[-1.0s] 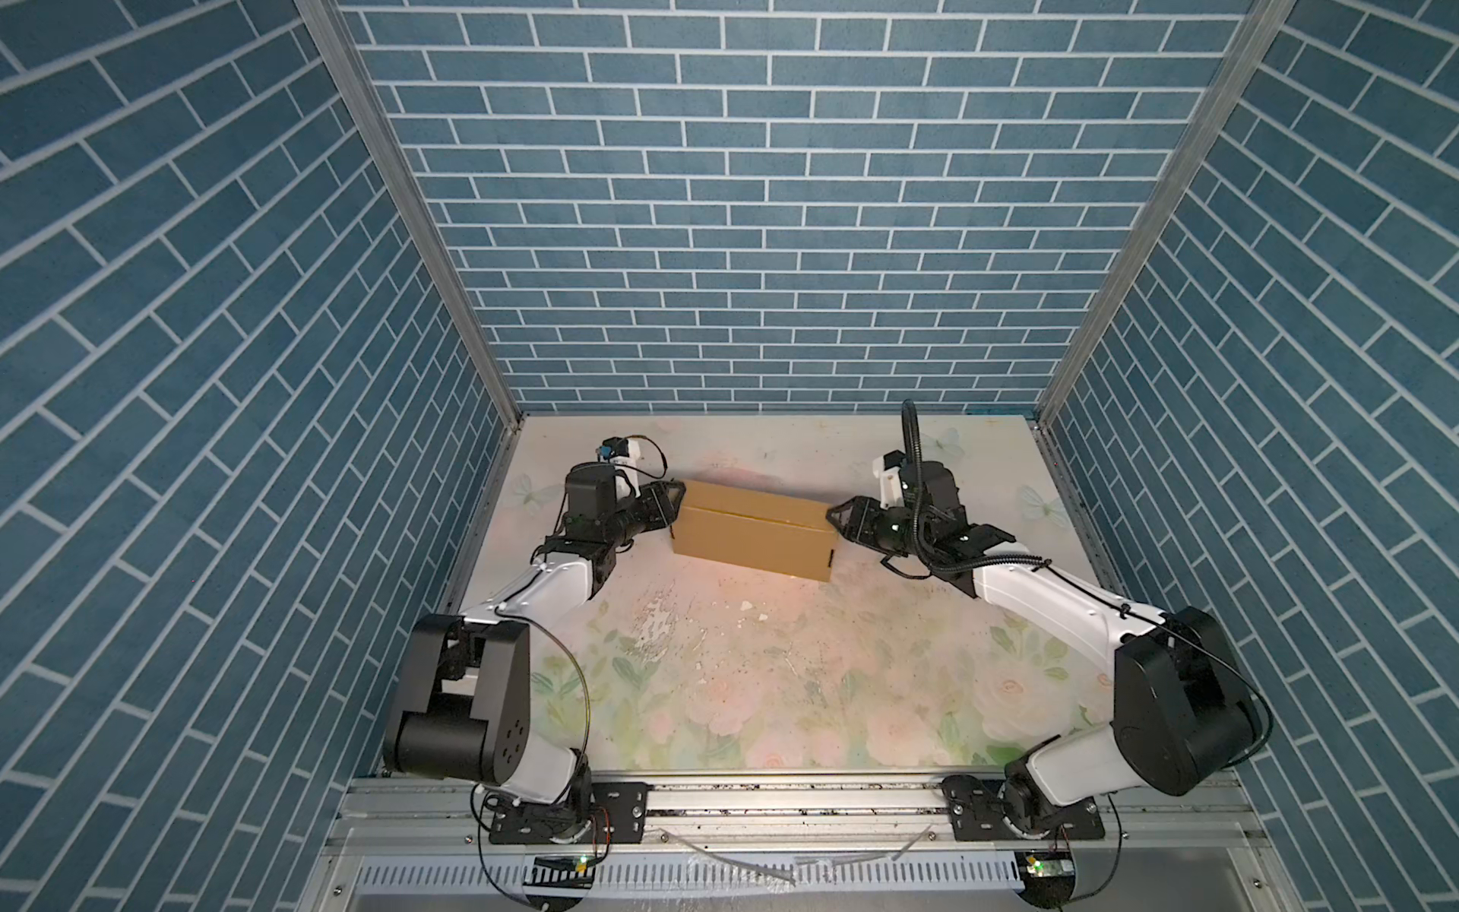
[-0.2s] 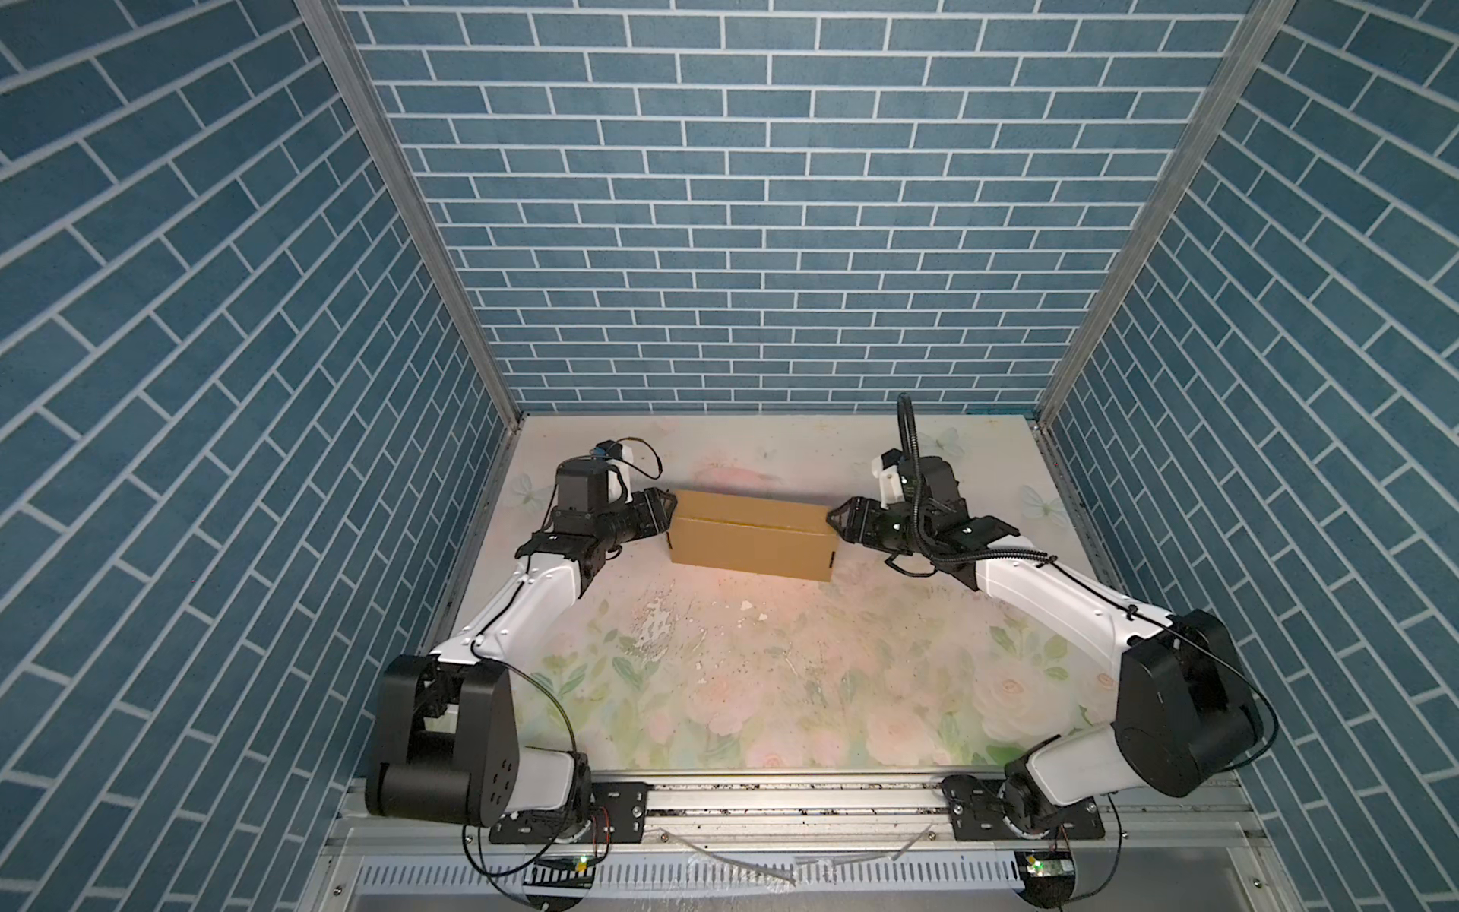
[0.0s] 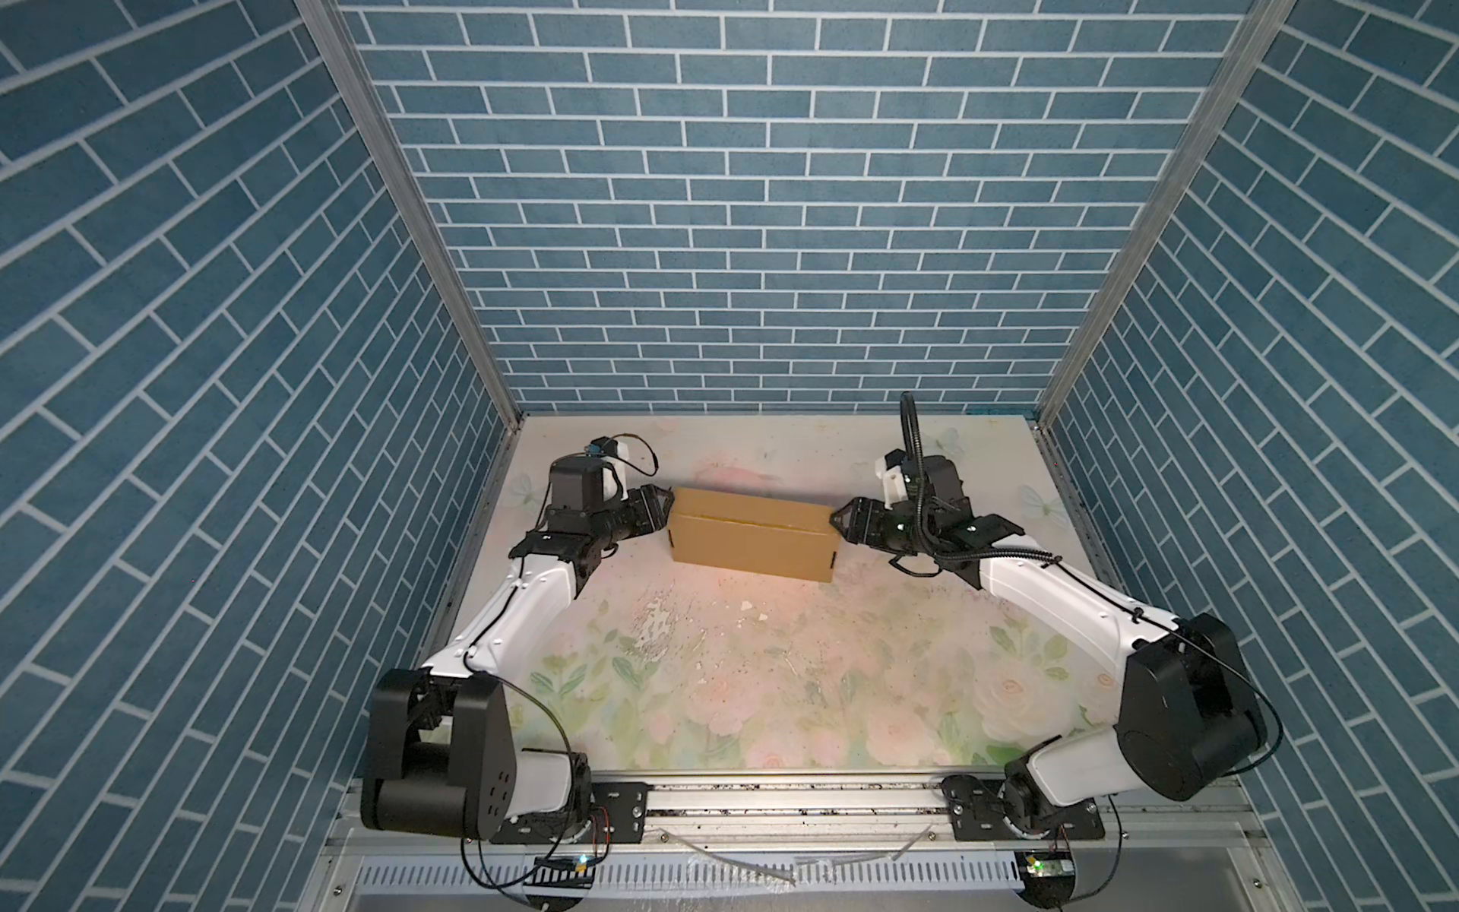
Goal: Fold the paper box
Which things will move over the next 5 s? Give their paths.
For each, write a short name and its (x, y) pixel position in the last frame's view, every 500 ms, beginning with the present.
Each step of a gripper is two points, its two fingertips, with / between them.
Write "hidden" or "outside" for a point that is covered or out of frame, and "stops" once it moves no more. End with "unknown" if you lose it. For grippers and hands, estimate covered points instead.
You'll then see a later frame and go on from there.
brown cardboard box: (752, 534) (755, 534) (755, 534) (755, 535) (753, 540) (750, 546) (748, 561) stops
robot's left gripper: (648, 502)/(672, 496) (654, 493)/(676, 487) (663, 500)/(684, 494) (668, 505)/(686, 499) (663, 528)/(681, 522) (658, 548)/(677, 542) (654, 559)/(674, 553) (650, 573)/(673, 565) (623, 584)/(666, 571) (537, 561)/(598, 547) (547, 560)/(603, 551)
robot's right gripper: (833, 518)/(863, 526) (833, 510)/(863, 520) (830, 510)/(858, 519) (829, 516)/(852, 523) (824, 524)/(844, 529) (823, 540)/(843, 544) (824, 546)/(844, 550) (820, 542)/(843, 546) (809, 545)/(847, 550) (880, 499)/(936, 499) (964, 523)/(1027, 534)

